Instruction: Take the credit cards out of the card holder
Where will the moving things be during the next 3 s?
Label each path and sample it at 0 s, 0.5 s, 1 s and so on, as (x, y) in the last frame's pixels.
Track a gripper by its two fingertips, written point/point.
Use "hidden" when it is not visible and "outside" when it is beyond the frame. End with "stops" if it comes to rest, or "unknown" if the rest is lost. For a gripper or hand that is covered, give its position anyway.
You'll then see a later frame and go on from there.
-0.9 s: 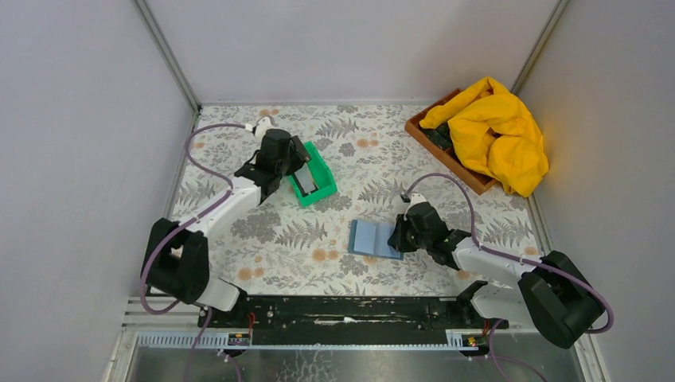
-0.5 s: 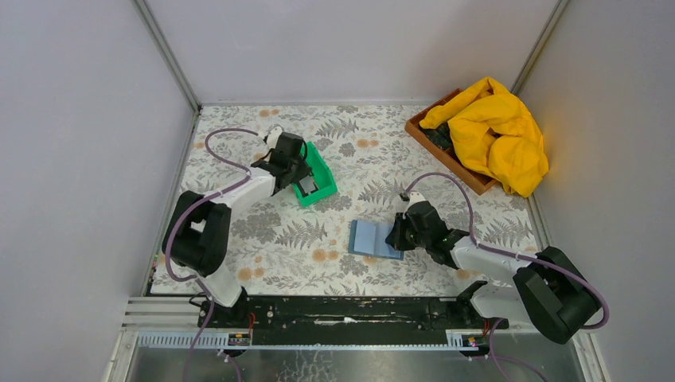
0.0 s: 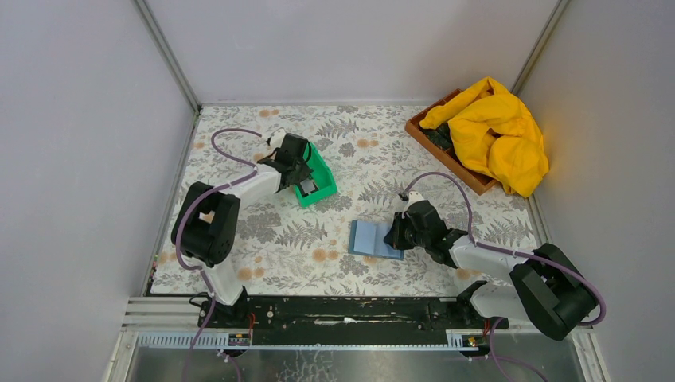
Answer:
blue card holder: (377, 240) (377, 240) (377, 240) (377, 240) (373, 228) (367, 205) (365, 198)
robot's left gripper: (303, 171)/(304, 171) (295, 170)/(300, 167) (324, 169)/(331, 167) (341, 220)/(341, 220) (335, 208)/(357, 212) (322, 208)/(348, 213) (318, 209)/(344, 213)
robot's right gripper: (385, 238)/(385, 238) (385, 238)/(385, 238) (387, 237)/(389, 237) (390, 245)/(390, 245) (385, 255)/(385, 255) (364, 202)/(364, 202) (381, 220)/(391, 219)

